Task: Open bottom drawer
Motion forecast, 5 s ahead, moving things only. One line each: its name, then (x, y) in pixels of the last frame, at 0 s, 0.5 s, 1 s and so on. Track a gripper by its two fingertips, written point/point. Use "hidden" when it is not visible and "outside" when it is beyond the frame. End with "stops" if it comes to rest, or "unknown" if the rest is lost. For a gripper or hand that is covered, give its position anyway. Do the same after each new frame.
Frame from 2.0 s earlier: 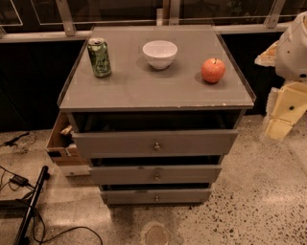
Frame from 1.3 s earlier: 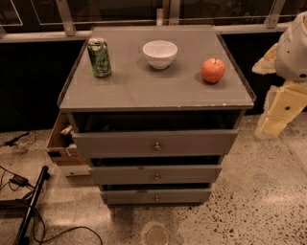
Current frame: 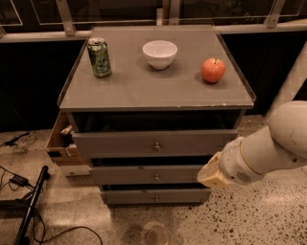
robot gripper with yellow fingers: (198, 178)/(201, 183) (197, 184)/(200, 189) (196, 197)/(198, 201) (194, 203)/(196, 207) (192, 209)/(194, 213) (190, 212)/(192, 217) (188, 216)/(189, 220) (187, 216)/(189, 220) (189, 218)/(190, 223) (192, 202)/(191, 236) (189, 193)/(188, 237)

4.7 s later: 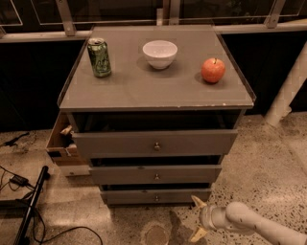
gray wooden drawer with knob: (156, 190) (156, 190) (156, 190) (156, 190) (156, 190) (156, 190) (156, 190) (156, 191) (156, 192) (156, 195) (156, 198)
robot gripper with yellow fingers: (192, 196)/(191, 241) (188, 191)/(187, 235) (184, 187)/(183, 229) (183, 184)/(180, 224) (184, 185)/(178, 220) (185, 185)/(179, 218) (185, 186)/(177, 216) (185, 186)/(178, 218) (186, 187)/(179, 220) (188, 189)/(183, 225) (190, 192)/(188, 229)

